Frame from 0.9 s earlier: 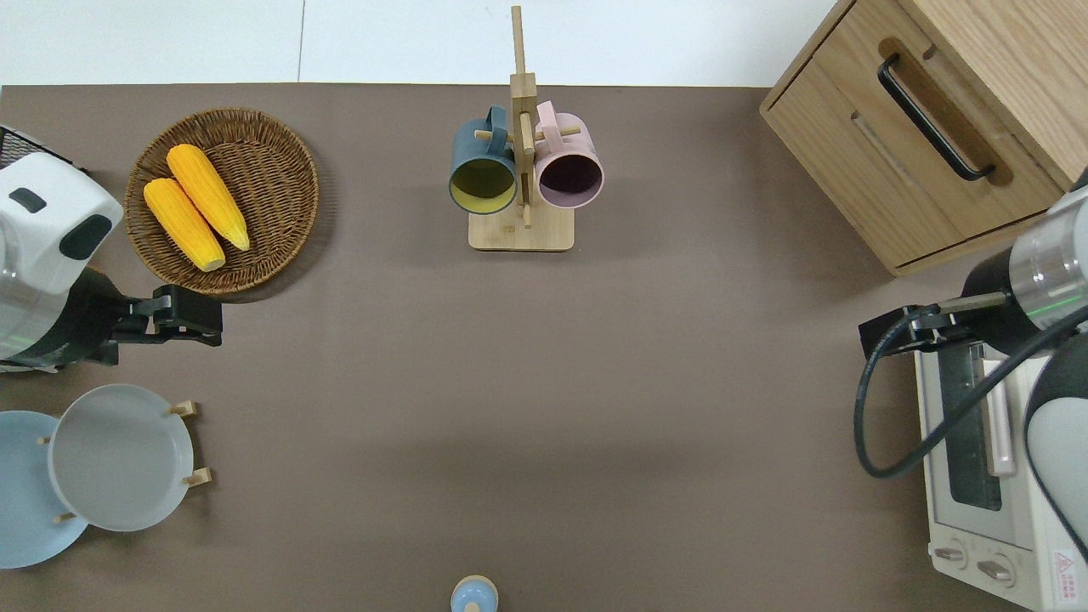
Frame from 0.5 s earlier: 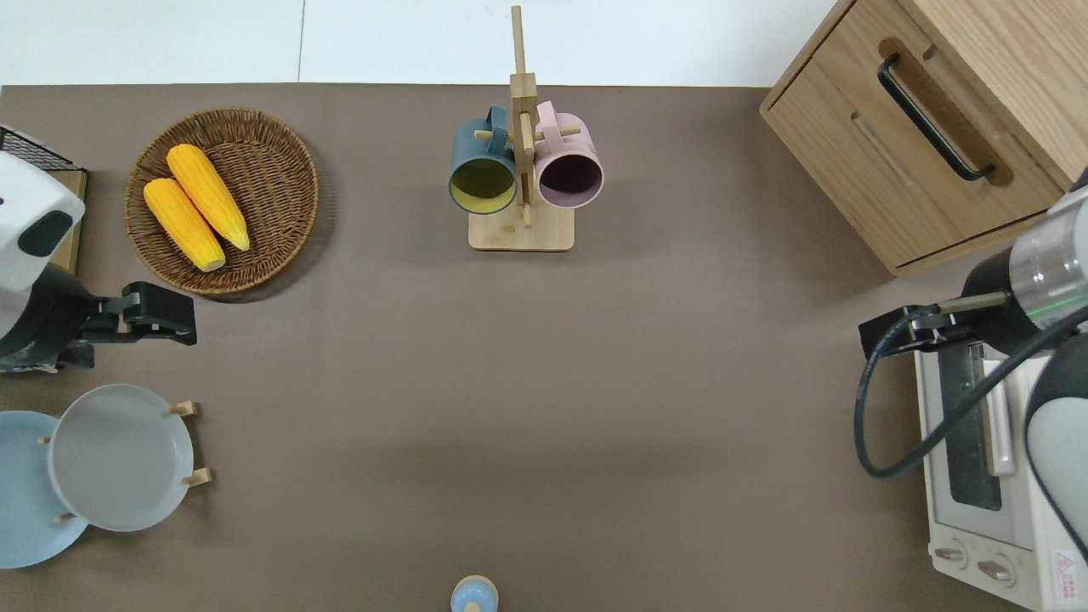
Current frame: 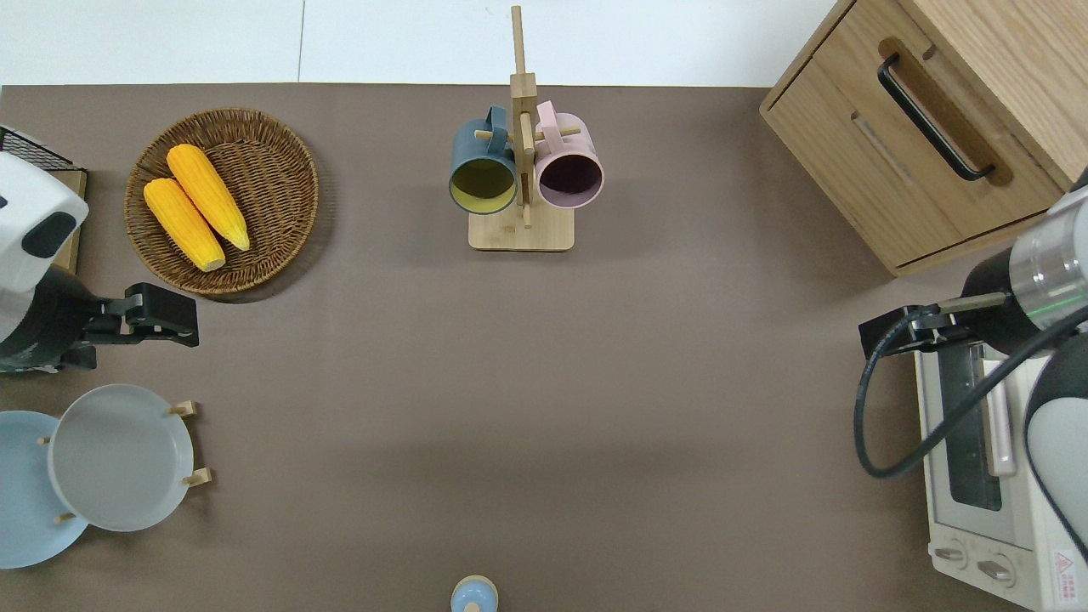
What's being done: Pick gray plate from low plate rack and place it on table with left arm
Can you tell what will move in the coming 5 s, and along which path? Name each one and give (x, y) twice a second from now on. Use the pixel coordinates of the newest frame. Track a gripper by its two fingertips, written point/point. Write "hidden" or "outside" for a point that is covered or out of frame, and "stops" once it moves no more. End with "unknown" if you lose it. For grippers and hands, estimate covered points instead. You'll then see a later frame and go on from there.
gray plate: (121, 457) (121, 457) (121, 457) (121, 457) (121, 457) (121, 457) (122, 457) (122, 456) (117, 450) (87, 450) (54, 465)
left gripper: (197, 323)/(187, 325) (159, 345)/(149, 345) (77, 391)/(70, 394) (70, 419)/(49, 425) (94, 434)/(57, 442) (104, 445)/(66, 454) (102, 450)/(80, 457) (92, 451)/(85, 456) (88, 445)/(81, 450) (61, 441)/(55, 446) (24, 452)/(19, 457)

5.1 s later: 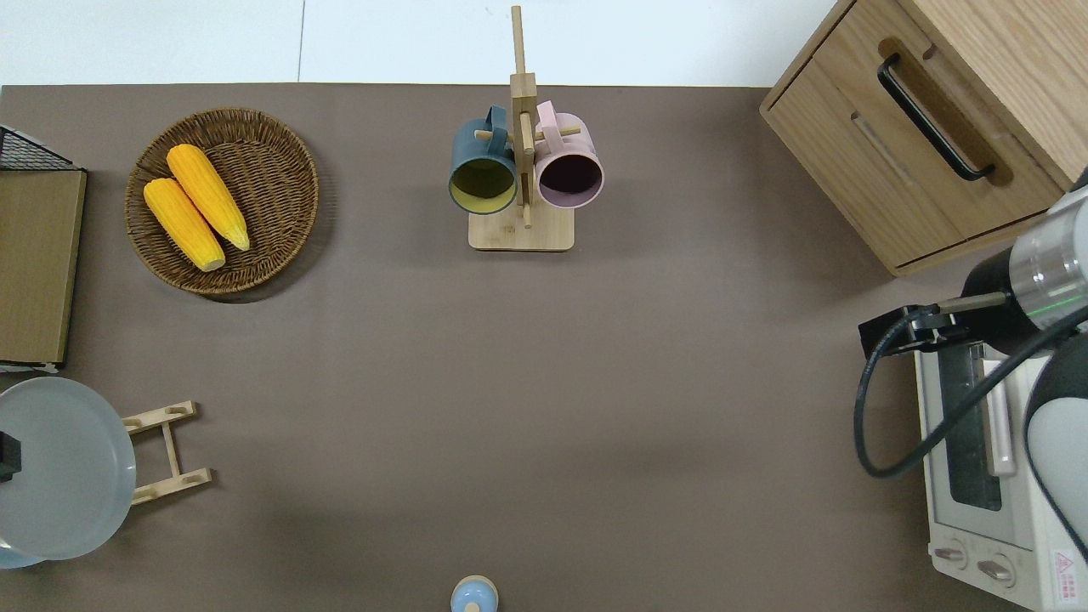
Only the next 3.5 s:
gray plate: (49, 468) (68, 468) (204, 450) (301, 432) (338, 424) (345, 417) stops
left gripper: (19, 454)/(14, 459) (33, 454)/(28, 459) (168, 435)/(162, 440) (271, 414)/(264, 419) (316, 402)/(309, 407) (318, 398)/(311, 405) (334, 396)/(298, 422) (312, 389)/(274, 405)

